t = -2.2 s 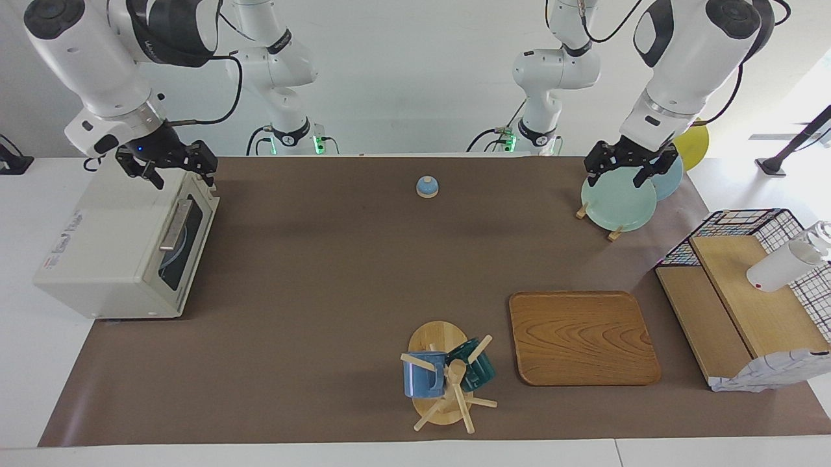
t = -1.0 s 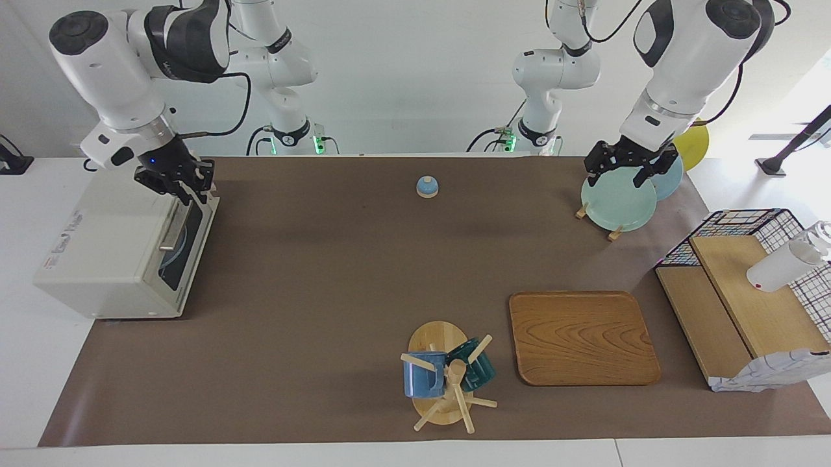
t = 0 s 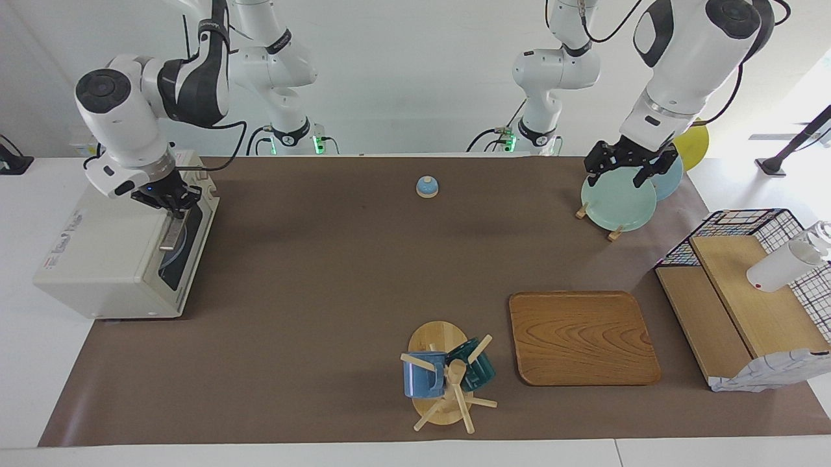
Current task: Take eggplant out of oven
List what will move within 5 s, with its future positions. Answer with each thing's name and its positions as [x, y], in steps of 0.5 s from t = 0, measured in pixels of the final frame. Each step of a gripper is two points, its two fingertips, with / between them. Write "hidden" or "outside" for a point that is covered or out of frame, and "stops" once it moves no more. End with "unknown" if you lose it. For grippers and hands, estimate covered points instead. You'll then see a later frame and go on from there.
oven door with glass window: [186, 244] [186, 244] [196, 245] [210, 250] [222, 257] stops
light blue plate: [170, 243] [170, 243] [170, 243] [173, 242] [178, 241] [181, 244] stops
robot's right gripper: [179, 215]/[179, 215] [178, 215]/[178, 215] [201, 220]/[201, 220] [240, 243]/[240, 243] [257, 257]/[257, 257] [263, 263]/[263, 263] [265, 266]/[265, 266] [275, 263]/[275, 263] [262, 248]/[272, 247] [216, 243]/[238, 243] [206, 246]/[227, 246]

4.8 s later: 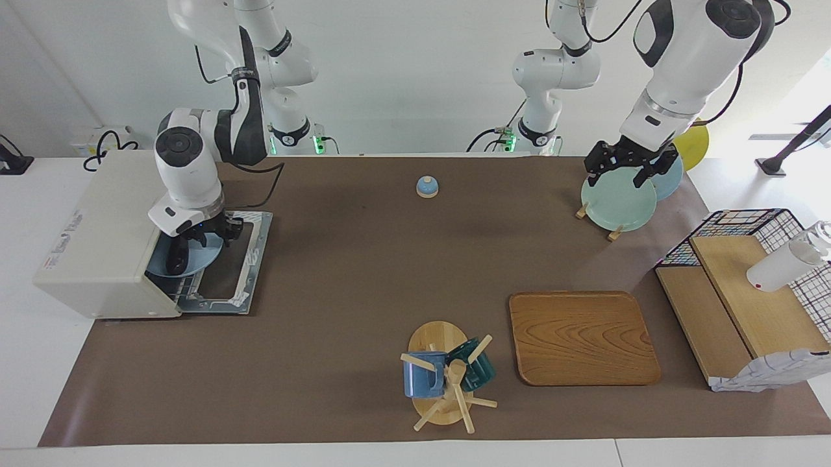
light blue plate: [187, 244] [185, 247] [223, 247] [344, 229] [403, 238] [409, 244] stops
dark purple eggplant: [177, 245] [179, 248] [219, 247] [342, 229] [405, 237] [409, 243] stops
robot's left gripper: [594, 184]/[636, 184] [594, 184]/[636, 184] [593, 184]/[636, 184] [594, 184]/[636, 184] [610, 186]/[652, 185] [614, 188]/[656, 186] [610, 196]/[652, 193] [524, 219]/[563, 218] [452, 245]/[488, 243] [410, 257]/[444, 255] [394, 254]/[427, 251]
robot's right gripper: [205, 244]/[226, 244] [216, 246]/[221, 246] [255, 237]/[256, 237] [384, 219]/[385, 219] [438, 236]/[439, 236] [440, 241]/[452, 241] [392, 232]/[411, 234] [321, 244]/[321, 244] [281, 261]/[281, 261] [269, 261]/[270, 261] [265, 261]/[265, 261]

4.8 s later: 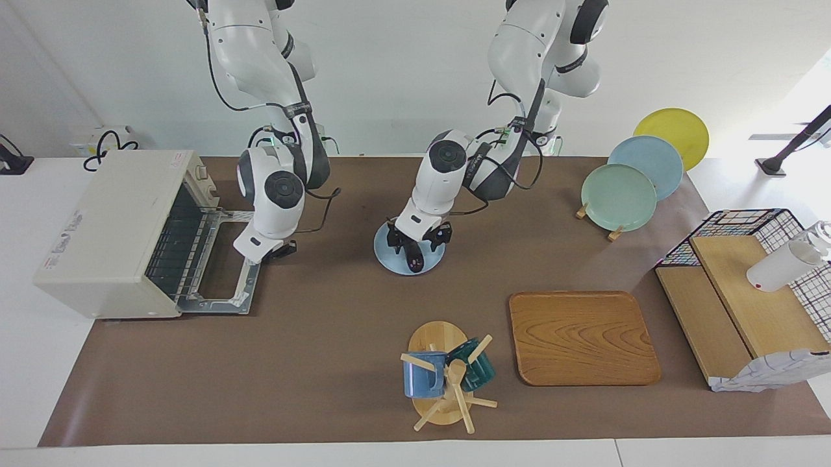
oven door with glass window: [226, 262] [217, 255] [201, 249] [186, 244] stops
dark purple eggplant: [408, 245] [409, 245] [429, 248] [467, 256] [548, 290] [567, 323] stops
robot's left gripper: [397, 255]/[430, 253] [396, 254]/[425, 251] [404, 255]/[417, 254] [462, 263]/[477, 261] [545, 295]/[559, 295] [563, 331]/[578, 331] [566, 334]/[581, 334] [559, 324]/[595, 325] [595, 272]/[634, 268] [605, 197]/[647, 193] [594, 185]/[635, 181]
robot's right gripper: [264, 262]/[265, 262] [257, 251]/[257, 251] [187, 220]/[188, 220] [183, 215]/[197, 213] [182, 194]/[207, 190] [173, 192]/[217, 187] [173, 199]/[219, 195] [165, 194]/[212, 191] [162, 193]/[209, 190] [145, 185]/[192, 184] [150, 186]/[197, 184]

